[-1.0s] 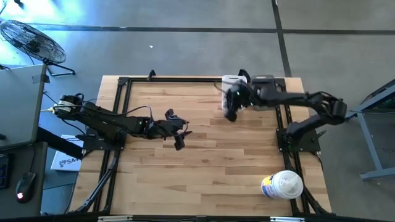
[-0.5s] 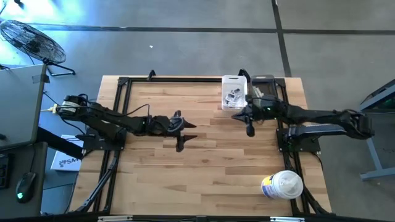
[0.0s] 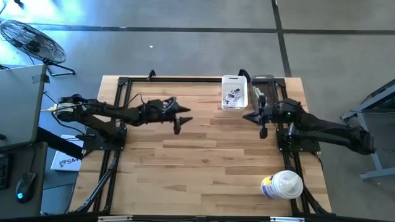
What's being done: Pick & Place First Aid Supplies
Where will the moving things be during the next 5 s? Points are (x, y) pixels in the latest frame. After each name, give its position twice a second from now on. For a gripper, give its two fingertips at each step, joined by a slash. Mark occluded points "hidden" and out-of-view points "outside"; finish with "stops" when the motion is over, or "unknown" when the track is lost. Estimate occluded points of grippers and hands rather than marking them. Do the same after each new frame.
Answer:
robot's left gripper: (191, 110)/(194, 118) (187, 98)/(190, 105) (174, 95)/(178, 101) (166, 100)/(169, 106) (163, 96)/(167, 102) (158, 100)/(160, 103) (156, 110)/(156, 110) (156, 114)/(156, 114) stops
robot's right gripper: (242, 117)/(242, 117) (247, 116)/(247, 116) (254, 118)/(254, 118) (250, 125)/(250, 125) (247, 128)/(247, 127) stops

